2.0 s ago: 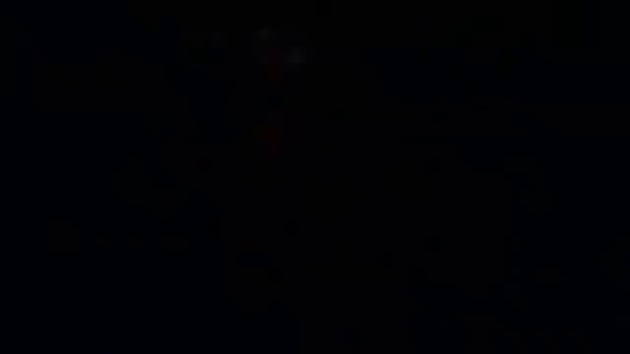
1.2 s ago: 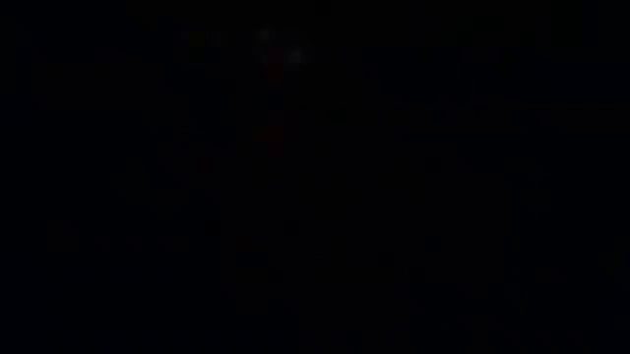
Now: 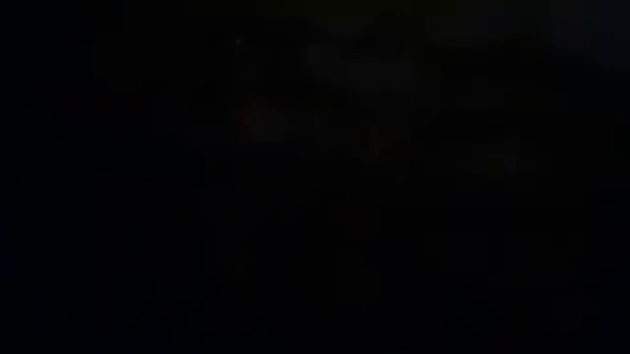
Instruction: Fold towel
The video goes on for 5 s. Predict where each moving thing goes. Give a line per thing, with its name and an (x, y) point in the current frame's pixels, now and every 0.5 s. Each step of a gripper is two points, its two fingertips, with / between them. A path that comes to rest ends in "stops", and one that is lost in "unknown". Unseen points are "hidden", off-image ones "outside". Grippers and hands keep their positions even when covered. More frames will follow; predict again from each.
orange towel with white stripes: (315, 177) (315, 177) (315, 177) (315, 177) (315, 183) (314, 214) (313, 245) (313, 264) (312, 265) (313, 192) (315, 125)
robot's left gripper: (183, 136)/(181, 132) (214, 96)/(210, 79) outside outside outside outside outside outside outside outside outside
robot's right gripper: (390, 103)/(382, 112) outside/(558, 23) outside outside outside outside outside outside outside outside outside

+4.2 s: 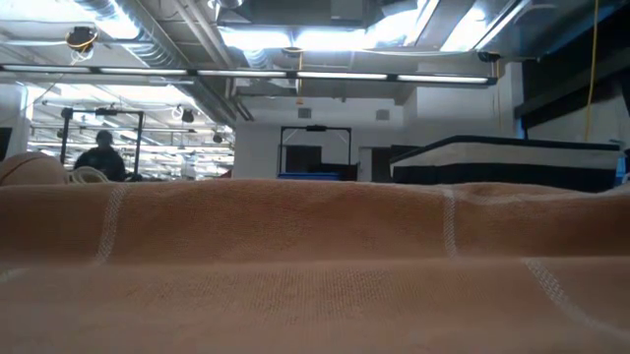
orange towel with white stripes: (311, 265) (315, 143) (315, 113) (315, 147) (315, 171) (300, 180) (278, 196) (282, 213) (285, 222) (285, 225) (283, 228)
robot's left gripper: outside outside outside outside outside outside (113, 86)/(113, 86) (140, 138)/(141, 139) (151, 158)/(153, 161) (175, 139)/(179, 143) (118, 225)/(109, 229)
robot's right gripper: outside outside outside outside outside outside (423, 107)/(423, 107) (407, 163)/(407, 163) (403, 181)/(404, 177) (410, 152)/(406, 143) (451, 166)/(440, 156)

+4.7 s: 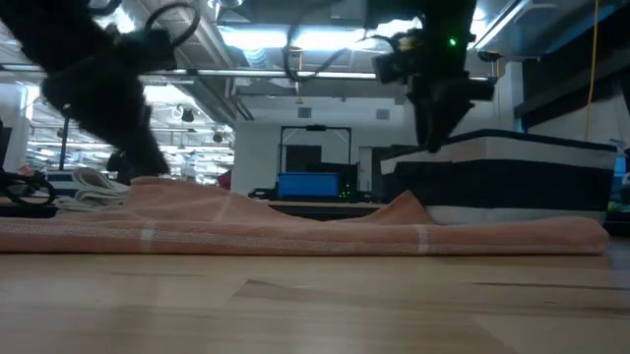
orange towel with white stripes: (285, 226) (281, 229) (277, 232) (276, 233) (271, 233) (266, 234) (259, 235) (258, 235) (256, 235) (253, 230) (250, 223)
robot's left gripper: (171, 163)/(170, 164) (89, 243)/(76, 249) (60, 245)/(39, 250) (75, 168)/(52, 163) (87, 211)/(76, 213) (42, 233)/(20, 236) (73, 196)/(58, 193) (86, 199)/(63, 195) (15, 242)/outside (14, 245)/outside (10, 246)/outside
robot's right gripper: (429, 144)/(420, 136) (436, 164)/(427, 152) (408, 152)/(407, 143) (407, 82)/(396, 88) (406, 150)/(393, 148) (419, 189)/(403, 187) (370, 155)/(356, 154) (379, 160)/(362, 159) (400, 204)/(380, 199) (406, 228)/(384, 222) (417, 250)/(401, 244)

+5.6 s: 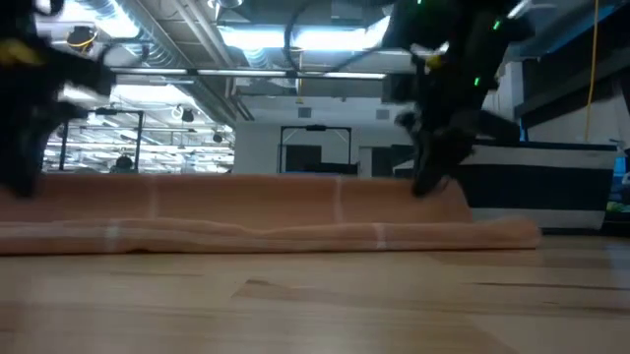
orange towel with white stripes: (246, 214) (269, 176) (292, 137) (315, 98) (317, 162) (319, 225) (320, 238) (320, 238) (320, 238) (316, 238) (310, 238)
robot's left gripper: (21, 202)/(20, 202) (70, 70)/(70, 70) (84, 30)/(84, 29) outside outside (70, 193)/(70, 193) (84, 120)/(64, 105) outside outside outside outside
robot's right gripper: (418, 195)/(417, 195) (433, 81)/(433, 81) (458, 39)/(458, 39) outside (575, 67)/(574, 68) (486, 193)/(486, 194) (498, 145)/(491, 158) (515, 51)/(474, 107) outside/(554, 220) (623, 227)/(527, 233) (628, 316)/(524, 289)

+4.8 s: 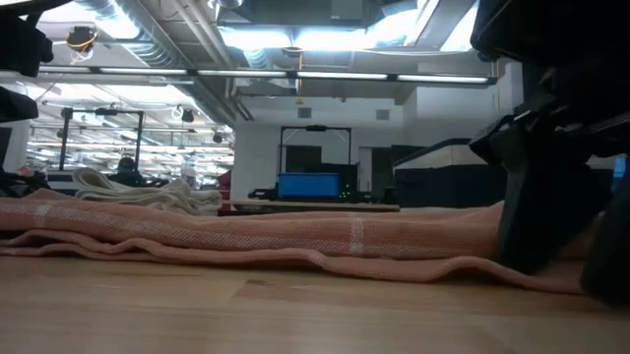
orange towel with white stripes: (310, 238) (310, 239) (313, 240) (319, 242) (325, 244) (323, 246) (319, 247) (321, 247) (317, 244) stops
robot's left gripper: outside outside outside outside (87, 161)/(69, 159) (65, 249)/(65, 251) (121, 154)/(112, 145) (79, 262)/(61, 268) (150, 159)/(148, 156) (142, 210)/(143, 211) (125, 234)/(127, 236)
robot's right gripper: (590, 274)/(504, 263) outside/(604, 325) outside/(609, 331) outside (485, 101)/(467, 120) (595, 259)/(558, 254) (507, 163)/(481, 173) (517, 257)/(487, 247) (391, 114)/(383, 124) (400, 191)/(393, 200) (425, 231)/(416, 235)

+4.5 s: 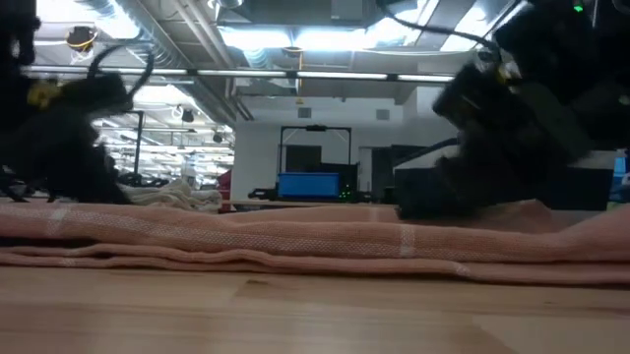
orange towel with white stripes: (313, 242) (312, 245) (312, 249) (311, 251) (311, 251) (313, 250) (316, 250) (317, 250) (323, 254) stops
robot's left gripper: (142, 210)/(143, 211) (125, 234)/(127, 236) (204, 177)/(204, 178) (166, 241)/(170, 245) (216, 179)/(210, 175) (191, 248)/(193, 255) (204, 207)/(202, 210) (175, 226)/(173, 232) (188, 217)/(186, 222) (210, 171)/(208, 171) (209, 177)/(206, 177)
robot's right gripper: (400, 191)/(393, 200) (425, 231)/(416, 235) (329, 181)/(333, 187) (317, 248)/(322, 250) (317, 249)/(322, 250) (315, 250)/(320, 250) (307, 134)/(311, 151) (388, 235)/(389, 235) (400, 235)/(400, 241) (605, 13)/(596, 124) outside

